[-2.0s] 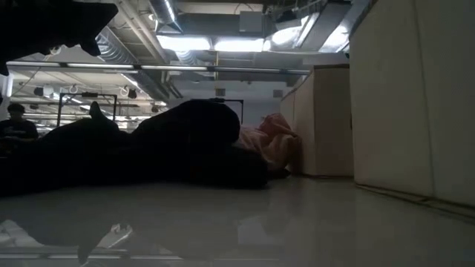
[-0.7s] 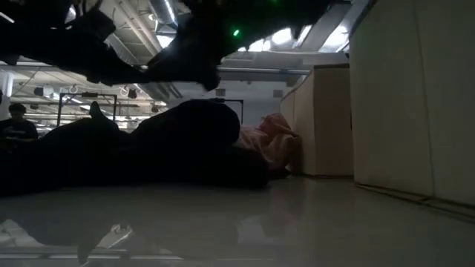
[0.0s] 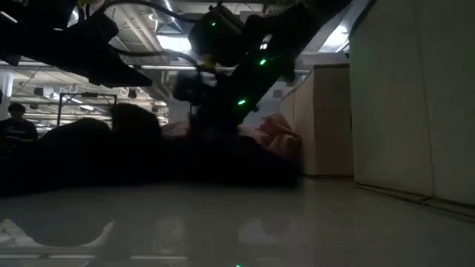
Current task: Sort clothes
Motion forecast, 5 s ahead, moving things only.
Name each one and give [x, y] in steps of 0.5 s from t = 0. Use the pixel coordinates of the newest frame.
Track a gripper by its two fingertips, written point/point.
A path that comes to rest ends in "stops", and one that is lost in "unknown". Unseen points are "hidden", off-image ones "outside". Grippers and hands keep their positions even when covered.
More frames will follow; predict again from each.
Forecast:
large black garment: [147, 156] [163, 157] [163, 157] [163, 163] [160, 174] stops
small black garment: hidden hidden hidden hidden [122, 151] [122, 151] [122, 151] [122, 151] [122, 151] [122, 143] [146, 100]
robot's right gripper: [184, 160]/[181, 149] [231, 112]/[224, 106] [136, 100]/[143, 94] [143, 167]/[146, 155] [216, 135]/[204, 128] [157, 121]/[146, 110] [154, 147]/[138, 128] [153, 133]/[138, 113] [148, 147]/[131, 125] [132, 153]/[121, 139] [141, 99]/[139, 96]

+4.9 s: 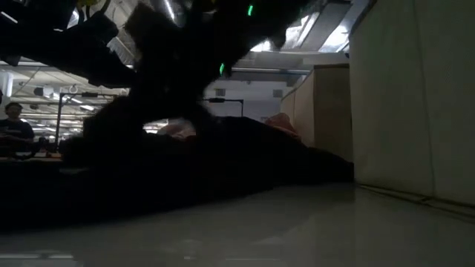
small black garment: [135, 122] [189, 11] hidden hidden hidden hidden hidden hidden hidden hidden hidden
robot's right gripper: [132, 124]/[130, 120] [201, 6]/[199, 5] outside outside [426, 23]/[416, 28] outside/[362, 12] outside [238, 90]/[227, 82] [223, 155]/[213, 144] [226, 179]/[218, 170] [228, 181]/[226, 179]

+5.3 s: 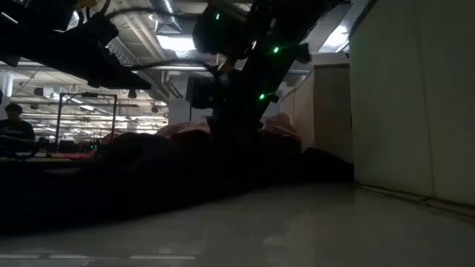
large black garment: [165, 178] [187, 157] [212, 137] [252, 115] [292, 94] [310, 74] [318, 89] [321, 96] [328, 100] stops
robot's left gripper: [150, 85]/[150, 85] [150, 85]/[150, 85] [150, 85]/[150, 85] [150, 84]/[150, 84] [150, 84]/[150, 84] [150, 84]/[150, 84] [150, 84]/[150, 84] [150, 84]/[150, 84] [150, 84]/[150, 84] [151, 82]/[151, 82] [154, 72]/[154, 72]
robot's right gripper: [213, 160]/[212, 158] [214, 80]/[214, 78] [238, 5]/[238, 3] outside outside outside outside outside outside outside [441, 63]/[427, 65]

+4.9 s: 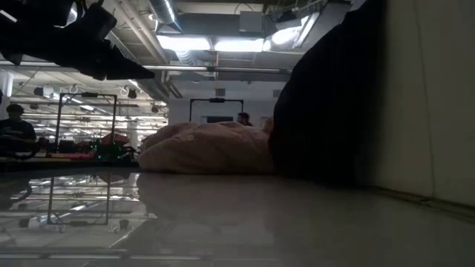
large black garment: [330, 100] [330, 100] [330, 100] [330, 100] [330, 102] [327, 100] [310, 79] [336, 64] [372, 68] [387, 74] [387, 70]
robot's left gripper: [153, 74]/[153, 74] [155, 65]/[155, 65] [155, 65]/[155, 65] [155, 66]/[155, 66] [155, 66]/[155, 66] [155, 66]/[155, 66] [155, 65]/[155, 65] [155, 62]/[155, 62] [155, 62]/[155, 62] [156, 61]/[156, 61] [156, 58]/[156, 58]
robot's right gripper: [434, 65]/[426, 66] outside/[418, 3] outside [317, 43]/[312, 47] [317, 62]/[311, 62] [317, 54]/[316, 54] outside outside outside outside outside

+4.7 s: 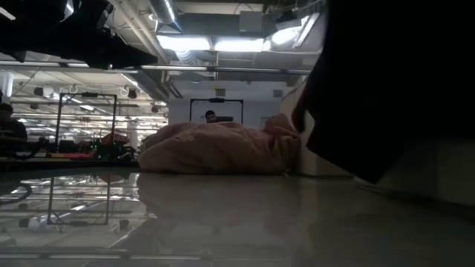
large black garment: [390, 74] [386, 67] [386, 67] [381, 66] [360, 62] [353, 55] [354, 35] [356, 15] hidden hidden hidden
robot's right gripper: outside outside outside outside [399, 19]/[371, 30] [375, 15]/[373, 15] outside outside outside outside outside

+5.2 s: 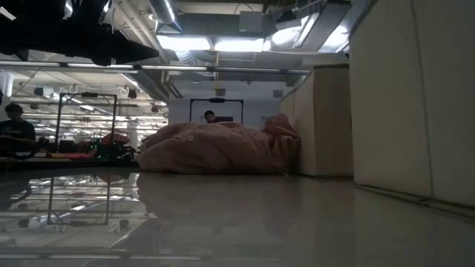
pink shirt: [221, 148] [221, 148] [221, 148] [221, 149] [221, 150] [217, 132] [212, 110] [214, 91] [245, 79] [281, 58] [316, 38]
robot's right gripper: outside outside [221, 91]/[220, 84] [231, 142]/[232, 136] [230, 154]/[229, 151] [226, 153]/[226, 153] [205, 77]/[204, 77] [217, 18]/[217, 17] outside outside outside

